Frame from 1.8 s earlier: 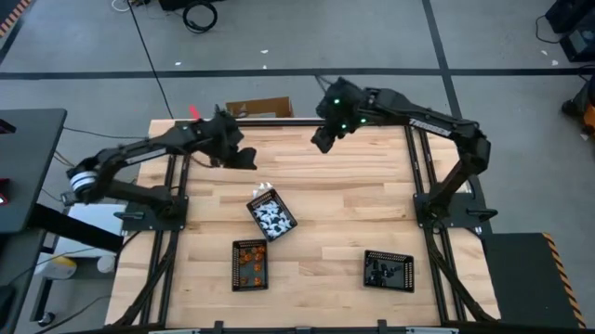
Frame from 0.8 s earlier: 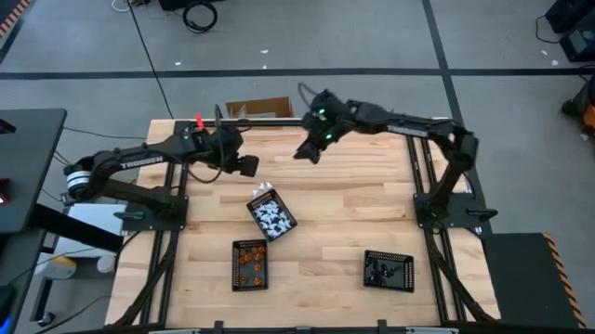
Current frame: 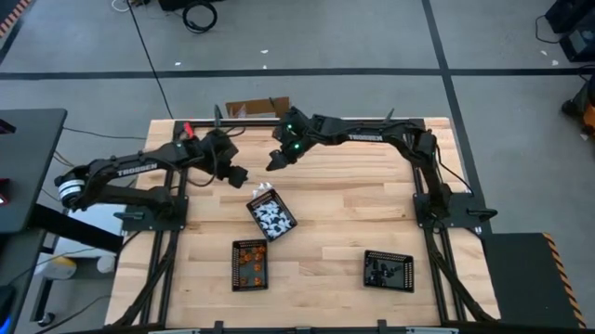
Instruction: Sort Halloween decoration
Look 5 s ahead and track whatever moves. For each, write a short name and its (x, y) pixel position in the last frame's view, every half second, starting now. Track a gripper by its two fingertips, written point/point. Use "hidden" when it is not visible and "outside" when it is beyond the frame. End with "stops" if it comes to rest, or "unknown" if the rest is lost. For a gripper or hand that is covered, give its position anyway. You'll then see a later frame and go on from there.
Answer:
robot's left gripper: (241, 176)/(247, 179) (241, 173)/(247, 175) (246, 175)/(252, 174) (255, 178)/(264, 174) (251, 188)/(262, 184) (250, 188)/(261, 185) (255, 183)/(265, 182) (254, 179)/(263, 180) (261, 170)/(271, 172) (263, 171)/(273, 175) (261, 174)/(270, 177)
robot's right gripper: (266, 169)/(272, 167) (265, 162)/(272, 157) (267, 160)/(274, 156) (282, 142)/(287, 135) (285, 151)/(288, 142) (283, 155)/(286, 145) stops

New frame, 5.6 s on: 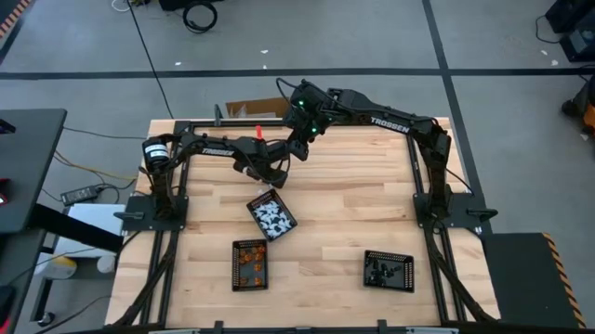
robot's left gripper: (261, 176)/(266, 178) (263, 174)/(264, 174) (267, 174)/(267, 174) (255, 159)/(261, 161) (250, 161)/(259, 162) (251, 169)/(259, 170) (252, 168)/(256, 169) (253, 167)/(253, 167) (257, 188)/(257, 188) (269, 206)/(271, 210) (268, 183)/(275, 186)
robot's right gripper: (282, 155)/(285, 146) (285, 150)/(288, 141) (303, 121)/(307, 111) (302, 114)/(305, 105) (297, 117)/(301, 108) (295, 114)/(299, 105) (295, 114)/(299, 105) (295, 114)/(299, 105) (302, 112)/(306, 104) (305, 107)/(310, 99) (307, 111)/(311, 103)

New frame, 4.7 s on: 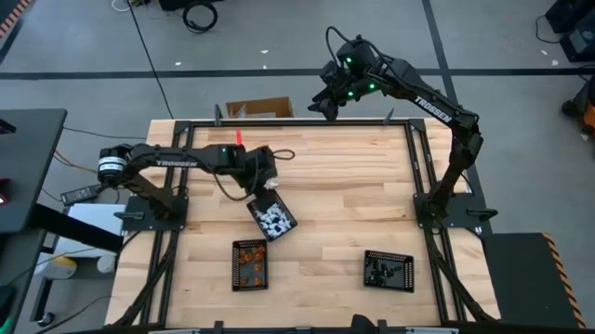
robot's left gripper: (268, 197)/(272, 203) (271, 180)/(279, 183) (271, 180)/(279, 184) (269, 180)/(279, 186) (267, 182)/(277, 188) (269, 183)/(273, 187) (273, 180)/(273, 180) (274, 178)/(274, 178) (276, 170)/(282, 176) (271, 170)/(278, 178) (272, 174)/(277, 182)

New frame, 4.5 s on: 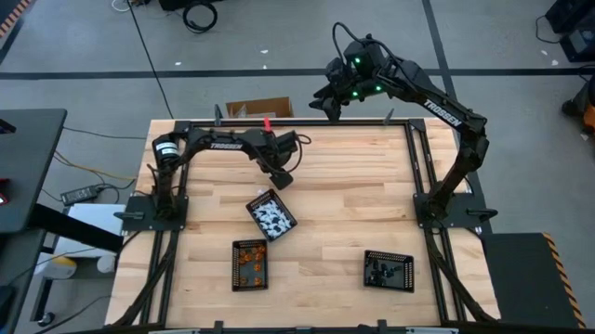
robot's left gripper: (271, 170)/(278, 178) (272, 174)/(277, 182) (273, 178)/(273, 179) (268, 176)/(268, 176) (268, 166)/(269, 166) (252, 169)/(252, 169) (241, 169)/(241, 169) (239, 168)/(239, 168) (233, 165)/(233, 165) (233, 161)/(233, 161) (234, 133)/(234, 133)
robot's right gripper: (309, 106)/(313, 98) (307, 110)/(311, 101) (307, 109)/(312, 100) (307, 109)/(312, 100) (308, 109)/(312, 101) (304, 121)/(308, 112) (275, 151)/(278, 144) (253, 158)/(256, 152) stops

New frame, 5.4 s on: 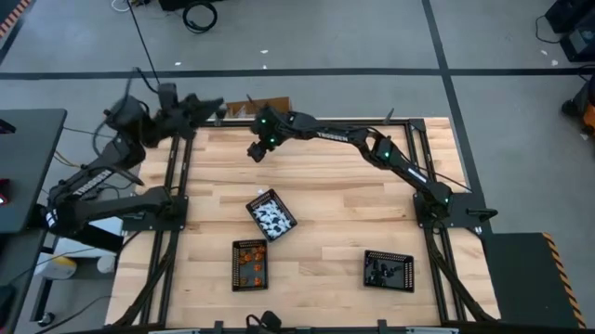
robot's left gripper: (224, 101)/(224, 101) (215, 56)/(215, 56) (214, 26)/(214, 26) (216, 28)/(216, 28) (213, 23)/(213, 23) (218, 26)/(218, 26) (219, 33)/(219, 33) (214, 26)/(214, 26) (212, 22)/(212, 22) (214, 24)/(214, 24) (217, 30)/(217, 30)
robot's right gripper: (248, 156)/(254, 150) (248, 152)/(255, 146) (248, 151)/(255, 146) (247, 150)/(254, 144) (247, 150)/(254, 144) (247, 150)/(254, 145) (241, 157)/(247, 153) (241, 135)/(247, 127) (251, 142)/(256, 138) (239, 155)/(245, 151) (248, 155)/(254, 151)

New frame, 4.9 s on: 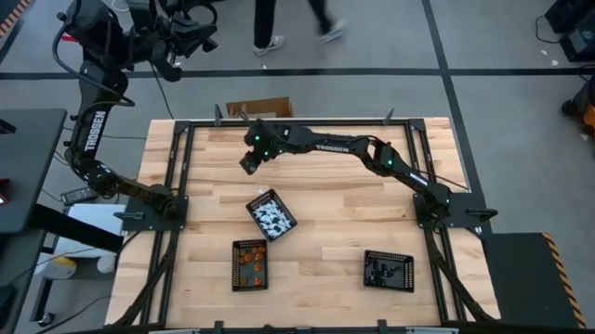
robot's left gripper: (215, 27)/(215, 27) (220, 35)/(220, 35) (220, 35)/(220, 35) (206, 14)/(206, 14) (195, 22)/(195, 22) (198, 46)/(198, 46) (232, 116)/(232, 116) (257, 148)/(262, 149) (263, 148)/(273, 149) (249, 98)/(261, 103) (234, 34)/(245, 42)
robot's right gripper: (244, 160)/(249, 155) (253, 156)/(259, 153) (254, 155)/(259, 152) (256, 153)/(261, 150) (258, 154)/(261, 152) (249, 148)/(251, 147) (265, 123)/(268, 121) (302, 105)/(305, 102) (318, 116)/(319, 112) (316, 99)/(317, 96) (306, 113)/(308, 110)

